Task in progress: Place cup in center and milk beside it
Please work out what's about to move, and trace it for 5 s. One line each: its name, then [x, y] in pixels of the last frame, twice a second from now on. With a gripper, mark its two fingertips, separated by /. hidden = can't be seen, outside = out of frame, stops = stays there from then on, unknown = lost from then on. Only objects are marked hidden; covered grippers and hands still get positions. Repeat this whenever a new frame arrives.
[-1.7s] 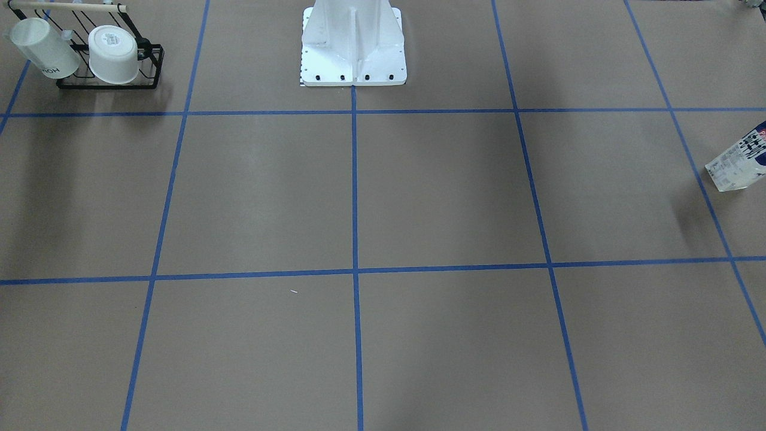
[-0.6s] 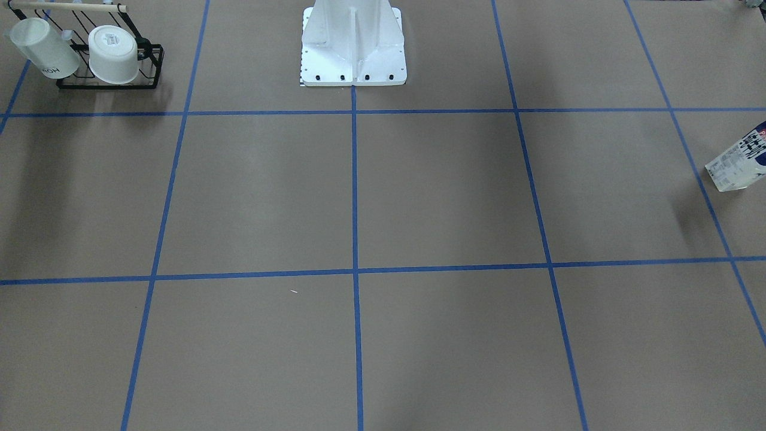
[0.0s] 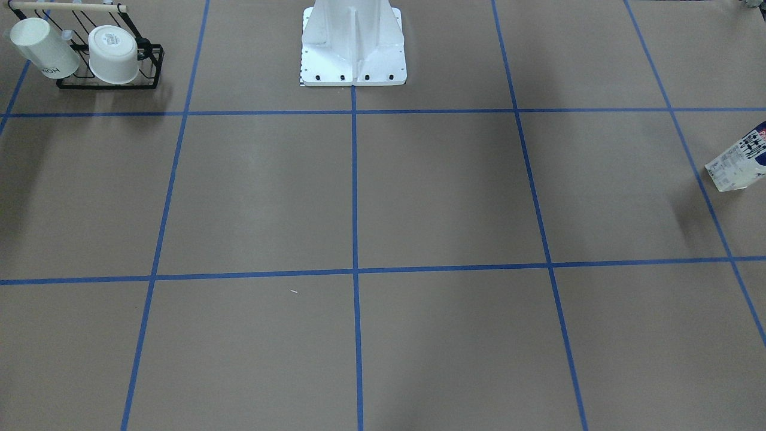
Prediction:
white mug with dark interior: hidden hidden hidden hidden hidden [148, 177] [278, 214] [337, 234] [348, 243] stops
robot's right gripper: outside outside outside outside outside [126, 165]/[124, 165] [279, 202]/[277, 202] [327, 230]/[325, 230] [329, 237]/[327, 237] [347, 232]/[319, 234] [290, 212]/[241, 215]

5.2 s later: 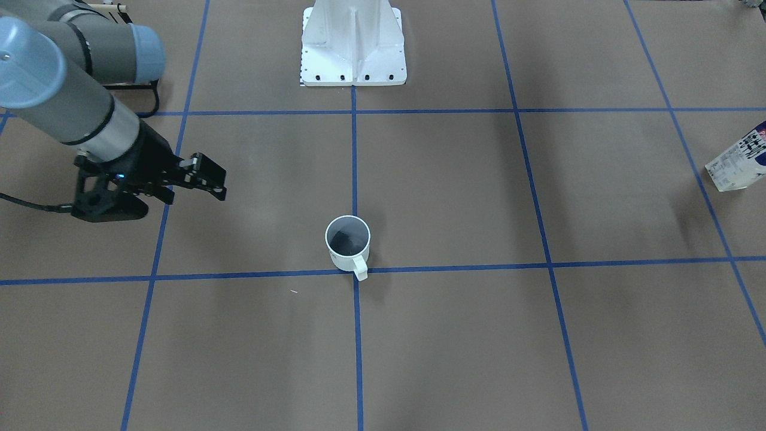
blue and white milk carton: [746, 156] [746, 156] [746, 156] [746, 156] [744, 156] [738, 159] [731, 162] [668, 181] [568, 210] [467, 240] [424, 252]
robot's left gripper: outside outside outside outside outside outside outside [707, 166]/[683, 167] [544, 205]/[519, 205] [474, 236]/[450, 236] [439, 240]/[416, 241]
robot's right gripper: [224, 196]/[176, 200] [131, 173]/[83, 181] [117, 171]/[69, 179] [88, 166]/[38, 174] [84, 165]/[35, 174] [84, 165]/[35, 173] [80, 164]/[31, 173] [63, 160]/[13, 166] [50, 157]/outside [44, 153]/outside [41, 151]/outside

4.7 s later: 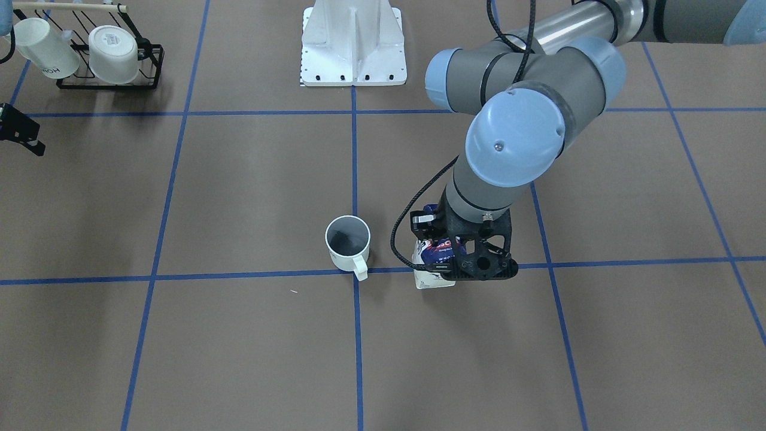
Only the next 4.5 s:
blue and white milk carton: [436, 249] [419, 253] [407, 256] stops
robot's left gripper: [460, 240]/[437, 240] [436, 240]/[413, 241] [438, 235]/[397, 237] [450, 205]/[394, 207] [549, 127]/[497, 125] [688, 86]/[630, 85] [765, 95]/[707, 87] outside/[746, 92] outside/[746, 95] outside/[744, 91]
robot's right gripper: [42, 152]/outside [41, 151]/outside [42, 151]/outside [39, 151]/outside outside outside outside outside outside outside

